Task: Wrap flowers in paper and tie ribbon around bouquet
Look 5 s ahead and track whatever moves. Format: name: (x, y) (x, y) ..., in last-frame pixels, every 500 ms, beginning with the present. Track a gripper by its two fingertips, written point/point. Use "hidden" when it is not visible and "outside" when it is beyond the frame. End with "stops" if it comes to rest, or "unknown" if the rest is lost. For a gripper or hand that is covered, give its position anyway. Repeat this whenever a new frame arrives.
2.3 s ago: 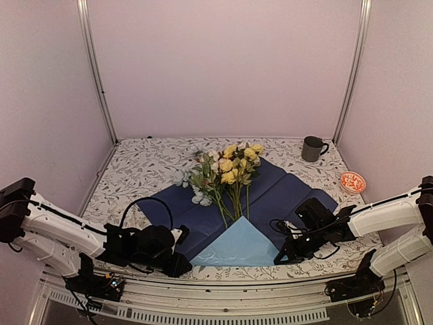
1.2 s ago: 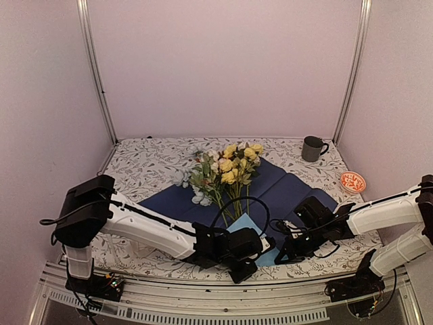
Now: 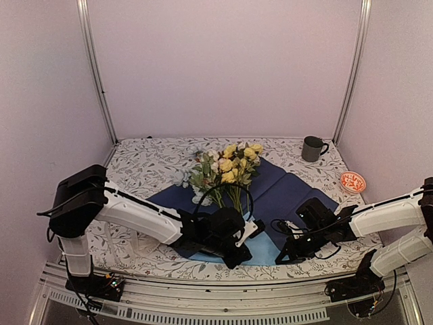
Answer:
robot's left gripper: (249, 257)/(250, 258) (220, 263)/(221, 264) (192, 264)/(193, 264) (178, 246)/(179, 247) (216, 255)/(217, 256) (208, 260)/(210, 261) stops
robot's right gripper: (278, 262)/(279, 262) (278, 262)/(279, 262) (278, 262)/(279, 262) (278, 262)/(279, 262) (279, 261)/(280, 261) (291, 261)/(292, 261) (285, 244)/(286, 244) (230, 260)/(231, 260) (237, 265)/(237, 265) (257, 266)/(258, 266) (287, 266)/(289, 266)

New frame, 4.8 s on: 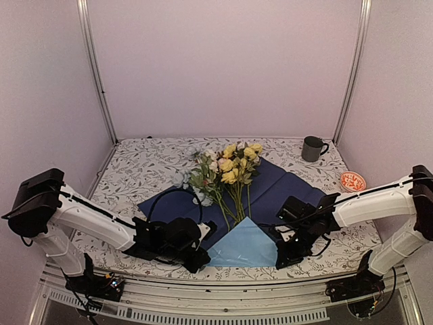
robot's left gripper: (207, 261)/(209, 262) (207, 261)/(208, 262) (205, 261)/(207, 262) (247, 241)/(250, 244) (253, 245)/(256, 249) (253, 248)/(255, 251) (254, 247)/(256, 250) (255, 248)/(258, 251) (256, 248)/(258, 252) (256, 248)/(258, 252) (260, 245)/(263, 250)
robot's right gripper: (278, 266)/(279, 266) (299, 259)/(299, 259) (278, 257)/(279, 257) (281, 262)/(282, 262) (282, 248)/(294, 244) (289, 246)/(306, 253) (287, 257)/(298, 269) (283, 261)/(290, 270) (288, 256)/(295, 263) (290, 257)/(295, 261) (292, 259)/(294, 260)

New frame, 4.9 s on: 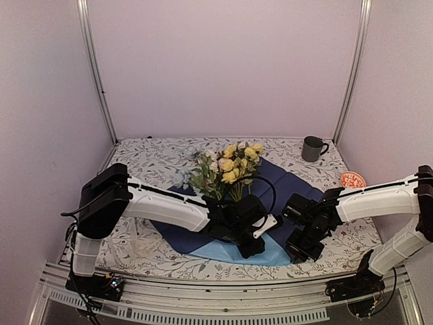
blue wrapping paper: (237, 209) (234, 208) (230, 206) (226, 205) (224, 205) (222, 205) (215, 204) (210, 205) stops
robot's left gripper: (259, 246)/(262, 251) (262, 246)/(266, 251) (262, 244)/(266, 249) (257, 243)/(261, 247) (244, 223)/(252, 229) (209, 244)/(218, 252) (220, 249)/(220, 249) (220, 247)/(220, 247) (209, 229)/(215, 233) (213, 217)/(222, 221) (224, 215)/(224, 215)
robot's right gripper: (292, 260)/(294, 261) (289, 250)/(290, 251) (278, 235)/(279, 235) (265, 233)/(265, 233) (260, 233)/(260, 233) (256, 233)/(256, 233) (246, 230)/(247, 230) (225, 236)/(226, 236) (229, 247)/(229, 247) stops

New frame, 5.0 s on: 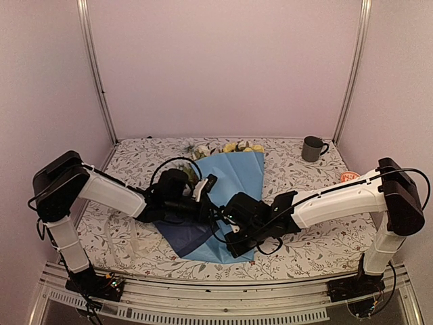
blue wrapping paper: (210, 206) (205, 207) (205, 207) (205, 207) (205, 208) (205, 209) (206, 213) stops
robot's left gripper: (224, 215)/(224, 215) (210, 226)/(210, 226) (209, 227)/(209, 227) (208, 228)/(208, 228) (208, 229)/(208, 229) (212, 232)/(212, 232) (216, 239)/(216, 239) stops
robot's right gripper: (228, 249)/(229, 249) (223, 258)/(236, 250) (235, 251)/(253, 253) (237, 250)/(247, 254) (236, 251)/(240, 253) (245, 255)/(245, 256) (256, 251)/(262, 254) (244, 235)/(245, 236) (263, 230)/(264, 230) (248, 266)/(248, 266) (252, 259)/(253, 259)

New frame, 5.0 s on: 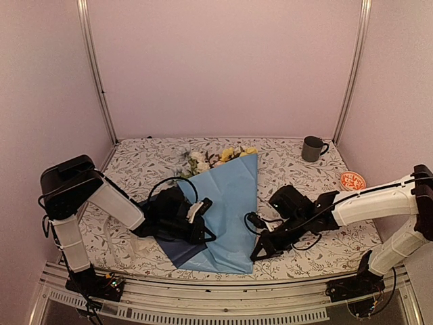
robot's left gripper: (214, 237)/(214, 237) (214, 237)/(214, 237) (214, 237)/(214, 237) (213, 236)/(213, 236) (212, 236)/(212, 236) (199, 219)/(208, 222) (147, 235)/(156, 232) (143, 232)/(151, 228) (151, 227)/(156, 224) (155, 231)/(159, 229) (173, 214)/(173, 214)
robot's right gripper: (252, 259)/(253, 259) (252, 274)/(252, 274) (244, 248)/(245, 248) (256, 256)/(256, 256) (219, 245)/(219, 245) (222, 257)/(222, 257) stops

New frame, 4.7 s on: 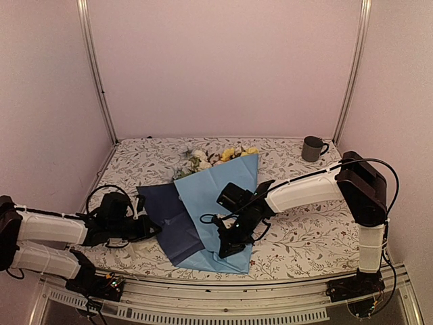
blue wrapping paper: (208, 213) (218, 210) (224, 211) (226, 211) (228, 212) (229, 212) (230, 213) (232, 213) (234, 211) stops
bunch of flowers: (215, 184) (219, 184) (223, 183) (225, 184) (228, 184) (230, 184) (231, 185) (232, 185) (236, 184) stops
robot's left gripper: (161, 230)/(161, 230) (185, 203)/(185, 203) (216, 203)/(216, 203) (222, 213)/(222, 213) (223, 213)/(223, 213) (245, 202)/(245, 202) (241, 217)/(241, 217) (241, 216)/(241, 216) (252, 206)/(252, 206) (251, 212)/(251, 212) (251, 214)/(251, 214)
robot's right gripper: (222, 257)/(222, 257) (222, 257)/(222, 257) (222, 257)/(222, 257) (226, 254)/(226, 254) (247, 233)/(249, 233) (243, 235)/(244, 235) (245, 210)/(249, 212) (252, 215)/(261, 220) (248, 213)/(249, 214) (253, 213)/(254, 214) (247, 210)/(260, 215)

